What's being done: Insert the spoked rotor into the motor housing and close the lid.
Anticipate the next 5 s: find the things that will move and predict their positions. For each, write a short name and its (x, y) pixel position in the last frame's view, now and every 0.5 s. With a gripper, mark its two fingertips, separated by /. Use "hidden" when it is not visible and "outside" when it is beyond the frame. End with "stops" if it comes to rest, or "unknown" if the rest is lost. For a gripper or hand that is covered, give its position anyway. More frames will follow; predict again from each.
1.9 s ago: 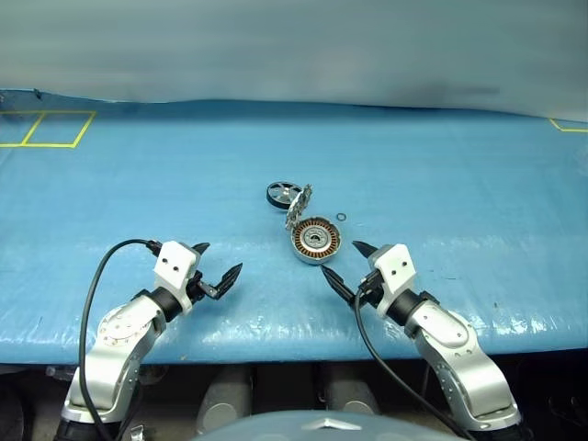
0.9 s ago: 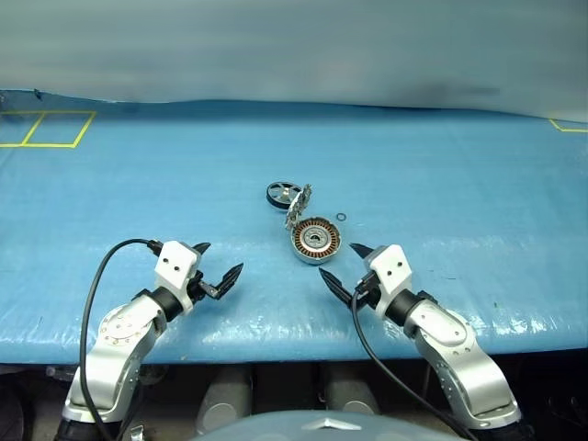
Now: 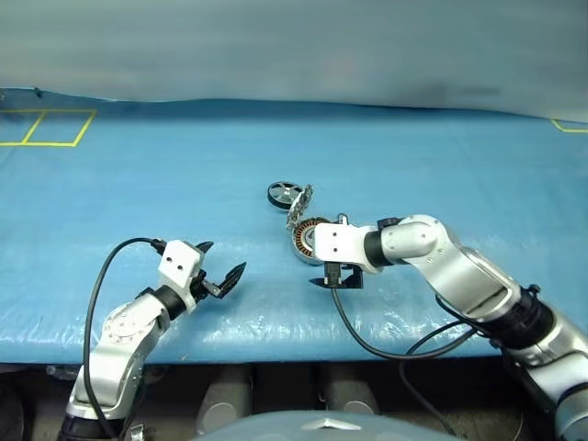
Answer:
motor housing with copper coils: (315, 240) (315, 240) (316, 241) (316, 244) (309, 256) (285, 264) (274, 260) (273, 255) stops
metal motor lid: (299, 206) (299, 206) (299, 207) (303, 208) (309, 217) (287, 225) (270, 221) (265, 216) stops
left gripper: (214, 242)/(246, 262) (213, 243)/(246, 262) (215, 242)/(249, 261) (217, 242)/(250, 261) (217, 243)/(250, 262) (218, 244)/(250, 263) (218, 246)/(250, 266) (219, 246)/(251, 267) (219, 247)/(252, 268) (222, 248)/(254, 270) (228, 247)/(258, 271)
right gripper: (309, 280)/(315, 239) (321, 268)/(318, 227) (322, 262)/(319, 239) (321, 262)/(320, 249) (315, 274)/(314, 260) (292, 282)/(291, 269) (281, 278)/(280, 264) (276, 277)/(279, 247) (288, 260)/(300, 230) (319, 233)/(341, 214) (325, 220)/(339, 208)

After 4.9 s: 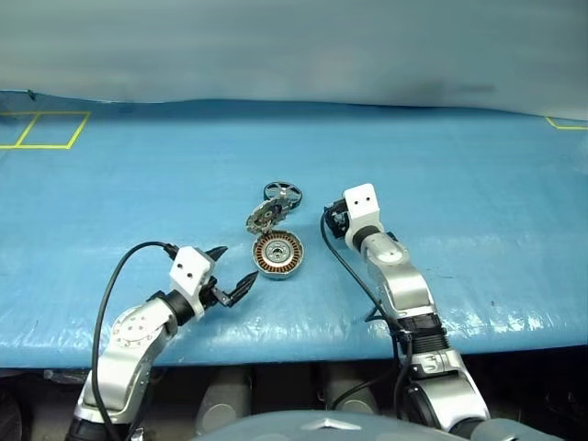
small black washer: hidden hidden hidden (298, 227) (271, 247) (273, 249) stops
right gripper: (325, 220)/(340, 207) (326, 220)/(335, 212) (321, 219)/(326, 215) (294, 228)/(300, 224) (267, 248)/(272, 244) (270, 250)/(275, 246) (273, 252)/(277, 248) (273, 252)/(277, 248) (272, 251)/(277, 247) (272, 251)/(277, 247) (267, 256)/(282, 241)

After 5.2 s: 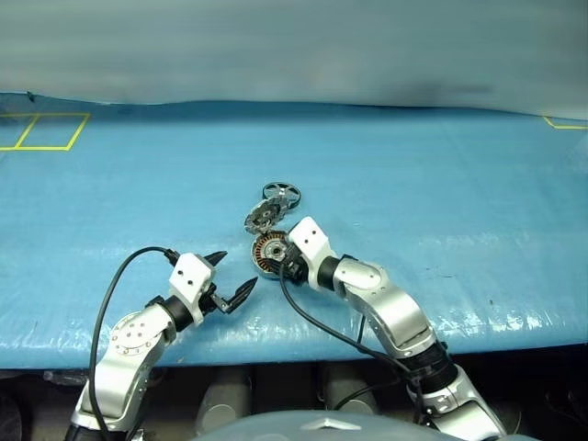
right gripper: (264, 260)/(285, 237) (269, 246)/(274, 243) (275, 250)/(278, 247) (275, 251)/(279, 248) (274, 251)/(278, 249) (273, 251)/(277, 248) (262, 236)/(266, 233) (283, 251)/(288, 246) (322, 215)/(329, 204) (312, 189)/(321, 176) (293, 187)/(301, 174)

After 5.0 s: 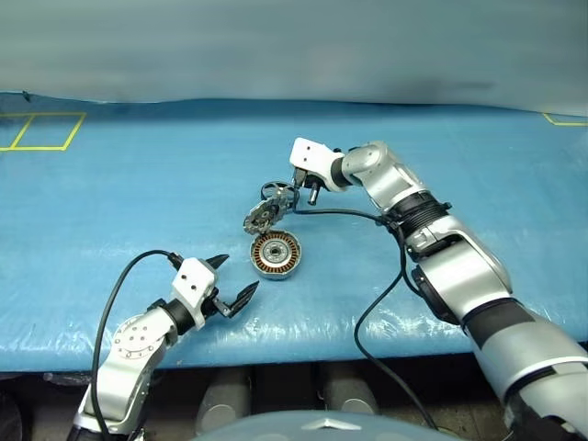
spoked rotor: (280, 195) (274, 195) (274, 195) (274, 196) (274, 197) (275, 198) (274, 197) (273, 197) (273, 196) (281, 191) (307, 186)
right gripper: (293, 187)/(301, 174) (286, 186)/(293, 172) (280, 194)/(286, 185) (280, 195)/(285, 187) (281, 199)/(286, 190) (281, 201)/(287, 192) (281, 204)/(288, 193) (281, 207)/(288, 193) (279, 206)/(286, 195) (288, 198)/(293, 193) (314, 192)/(318, 187)

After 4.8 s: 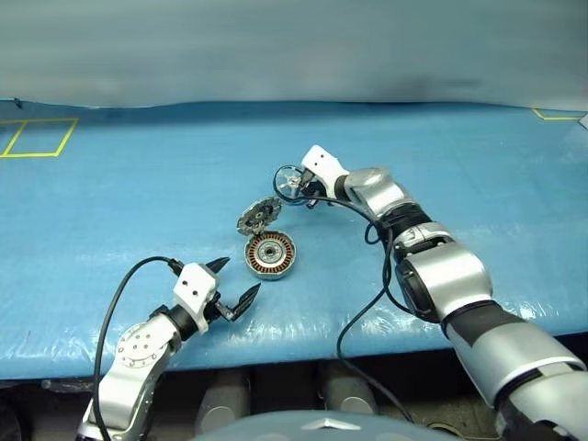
spoked rotor: (292, 185) (328, 188) (335, 219) (338, 243) stops
left gripper: (230, 258)/(261, 282) (237, 256)/(267, 282) stops
right gripper: (300, 191)/(304, 186) (335, 194)/(340, 188) (347, 222)/(350, 216) (350, 245)/(354, 238) (348, 250)/(351, 241) (345, 251)/(346, 238) (345, 254)/(343, 241) (345, 256)/(341, 243) stops

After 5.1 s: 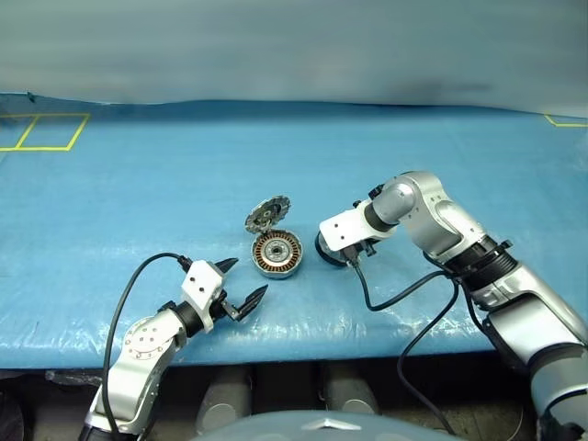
spoked rotor: (337, 247) (344, 243) (307, 240) (287, 234) (284, 239) (281, 243) (282, 244) (281, 244) (281, 247) stops
right gripper: (342, 252)/(339, 246) (347, 248)/(345, 243) (313, 245)/(311, 240) (294, 240)/(292, 234) (291, 244)/(289, 239) (288, 249)/(287, 243) (289, 250)/(287, 244) (289, 250)/(287, 244) (288, 253)/(286, 248) stops

